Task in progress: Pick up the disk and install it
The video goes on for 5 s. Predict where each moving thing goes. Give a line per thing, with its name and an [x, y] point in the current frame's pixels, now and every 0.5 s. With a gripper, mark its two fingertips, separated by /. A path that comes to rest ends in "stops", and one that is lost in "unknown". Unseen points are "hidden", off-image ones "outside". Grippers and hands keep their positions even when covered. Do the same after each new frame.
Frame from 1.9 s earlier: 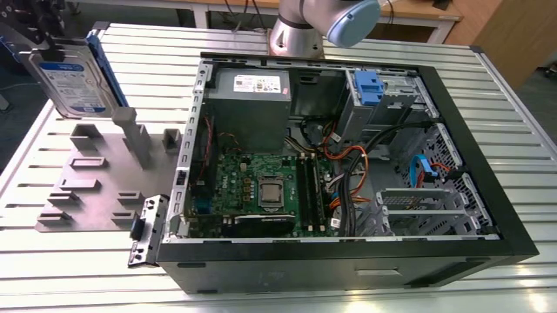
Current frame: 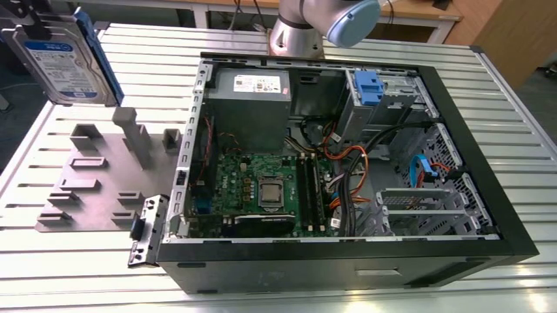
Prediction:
hard drive in blue caddy: [67, 63] [64, 58] [62, 53] [59, 48] [56, 43] [53, 38] [50, 32] [47, 27] [44, 22] [41, 17] [38, 13]
gripper: [56, 35]/[49, 46] [53, 29]/[45, 40] [50, 23]/[41, 34] [46, 17]/[37, 28] [42, 11]/[33, 22] [39, 4]/[29, 15] outside/[25, 8] outside/[20, 1] outside outside outside

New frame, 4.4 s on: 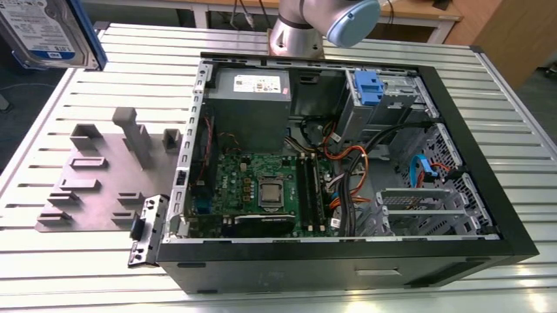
hard drive in blue caddy: [42, 18] [39, 14] [35, 9] [32, 5] [30, 2] hidden hidden hidden hidden hidden hidden

